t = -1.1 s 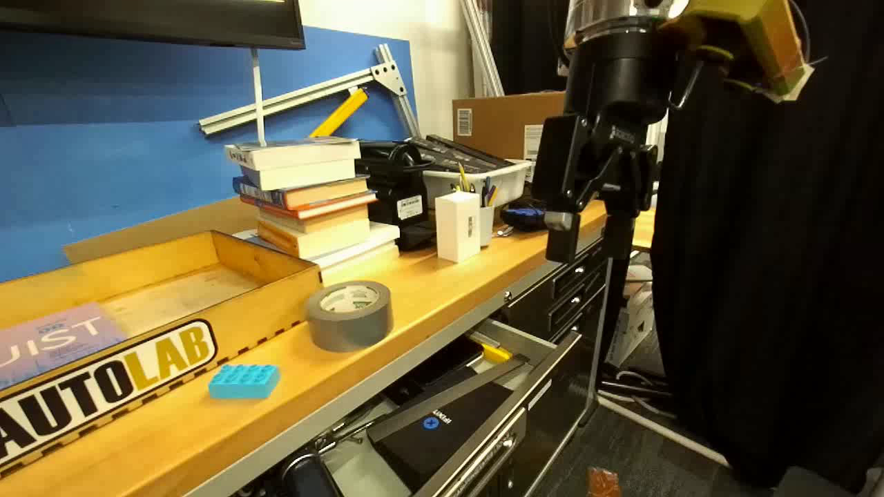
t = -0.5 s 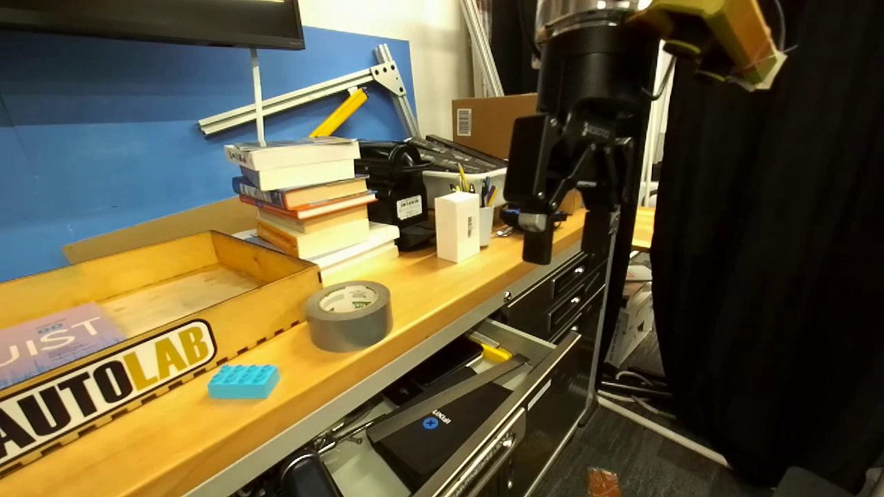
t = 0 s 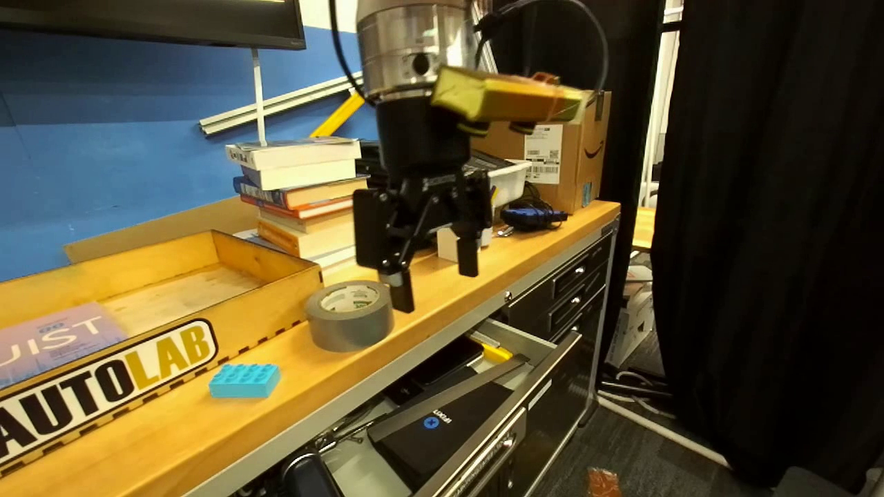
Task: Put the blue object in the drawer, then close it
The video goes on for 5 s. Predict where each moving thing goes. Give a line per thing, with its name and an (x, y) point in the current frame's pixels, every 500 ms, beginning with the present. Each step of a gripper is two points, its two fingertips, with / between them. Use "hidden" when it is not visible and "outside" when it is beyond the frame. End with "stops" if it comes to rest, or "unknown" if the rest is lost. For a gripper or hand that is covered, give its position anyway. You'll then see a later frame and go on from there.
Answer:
blue toy brick: (245, 381) (245, 381) (245, 381) (267, 383) (290, 386) (316, 389) (392, 402) (422, 418) (427, 424) (427, 424) (406, 408)
wide black metal drawer: (431, 421) (431, 421) (431, 421) (431, 421) (431, 421) (431, 421) (431, 421) (431, 421) (431, 421) (431, 421) (413, 416)
black two-finger gripper: (405, 311)/(470, 275) (289, 355)/(362, 317) (215, 405)/(293, 353) (248, 406)/(309, 365) (280, 408)/(325, 377) (316, 410)/(345, 388) (388, 406)/(418, 390) (422, 414)/(476, 388) (466, 459)/(528, 421) (495, 492)/(558, 474) (462, 496)/(526, 467)

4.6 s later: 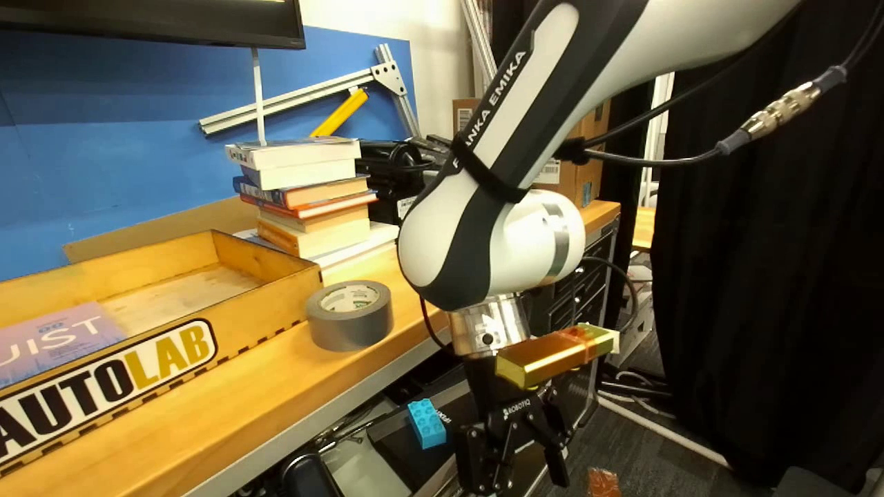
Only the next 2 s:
blue toy brick: (427, 424) (401, 404) hidden hidden hidden
wide black metal drawer: (431, 421) (409, 415) (396, 413) (384, 412) (376, 411)
black two-finger gripper: (499, 496)/(562, 485) (453, 496)/(517, 463) (428, 483)/(492, 449) (403, 469)/(468, 436) (385, 458)/(450, 427)

